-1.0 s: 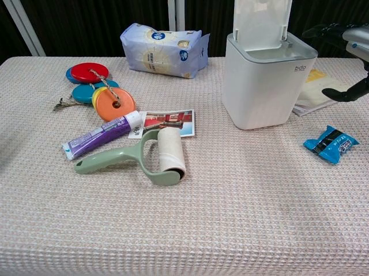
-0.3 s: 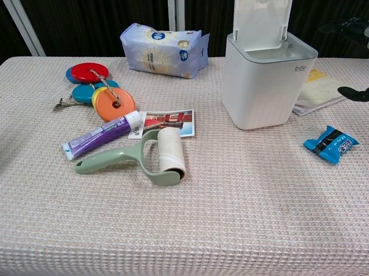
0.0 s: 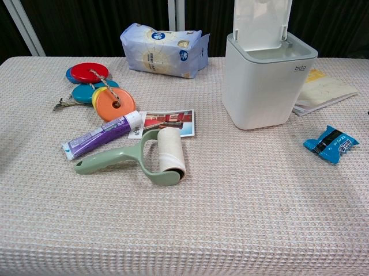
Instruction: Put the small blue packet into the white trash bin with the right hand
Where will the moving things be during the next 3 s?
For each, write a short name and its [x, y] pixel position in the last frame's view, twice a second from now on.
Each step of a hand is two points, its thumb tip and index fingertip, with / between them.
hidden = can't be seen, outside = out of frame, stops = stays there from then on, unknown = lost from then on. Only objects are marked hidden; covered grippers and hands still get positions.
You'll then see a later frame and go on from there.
small blue packet: [331, 144] [331, 144] [331, 144] [340, 143] [355, 72] [308, 27] hidden
right robot hand: [368, 113]/[351, 55] [359, 147]/[334, 99] [341, 157]/[321, 127] [348, 152]/[334, 131] outside [304, 36]/[296, 8] [318, 44]/[313, 2]

